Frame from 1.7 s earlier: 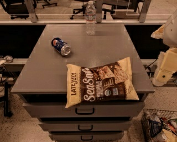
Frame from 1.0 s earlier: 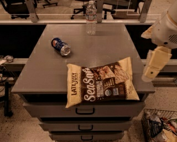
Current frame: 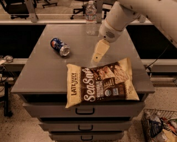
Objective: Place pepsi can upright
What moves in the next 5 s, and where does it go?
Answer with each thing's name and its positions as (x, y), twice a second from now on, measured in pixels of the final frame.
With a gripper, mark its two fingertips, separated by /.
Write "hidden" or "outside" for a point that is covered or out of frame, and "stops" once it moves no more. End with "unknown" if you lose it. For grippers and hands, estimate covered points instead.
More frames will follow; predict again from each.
robot gripper: (94, 63)/(99, 35) (89, 61)/(96, 35) (77, 57)/(86, 33) (63, 53)/(75, 31) (54, 50)/(68, 30) (49, 50)/(65, 30) (48, 50)/(66, 32) (49, 51)/(69, 33) (50, 52)/(68, 35) (55, 51)/(65, 38) (56, 50)/(65, 38)

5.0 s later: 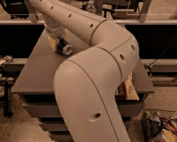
blue pepsi can: (62, 46) (67, 43) (77, 39) (88, 33) (99, 28) (105, 28) (107, 31) (108, 34) (111, 37) stops
robot gripper: (56, 50)/(65, 38) (60, 47)/(69, 36) (69, 42)/(77, 31) (79, 35)/(87, 25) (90, 29)/(97, 18) (97, 29)/(103, 18) (101, 32)/(106, 21) (103, 35)/(108, 24) (106, 37)/(111, 26) (106, 39)/(112, 28) (109, 42)/(117, 24)

